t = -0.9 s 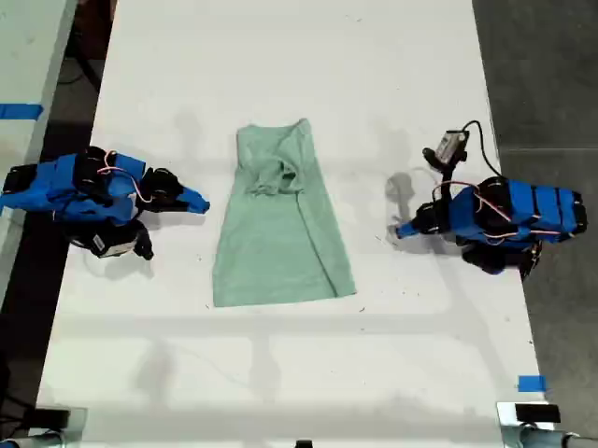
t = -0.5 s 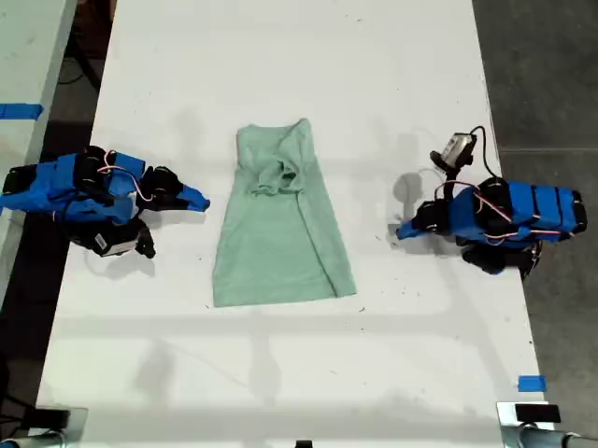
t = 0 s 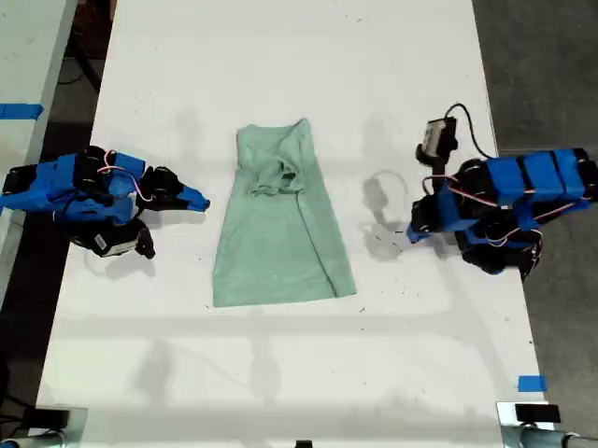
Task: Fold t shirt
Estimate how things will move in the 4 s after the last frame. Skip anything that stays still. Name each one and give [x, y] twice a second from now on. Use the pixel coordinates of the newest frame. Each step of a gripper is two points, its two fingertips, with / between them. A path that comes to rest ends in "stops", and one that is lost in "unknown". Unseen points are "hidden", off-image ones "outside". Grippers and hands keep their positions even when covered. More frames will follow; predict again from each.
robot's right gripper: [416, 237]/[414, 237] [360, 254]/[346, 256] [355, 263]/[343, 266] [341, 263]/[338, 263] [321, 267]/[319, 267] [310, 270]/[299, 274] [328, 249]/[300, 258] [395, 234]/[385, 233] [402, 241]/[386, 237]

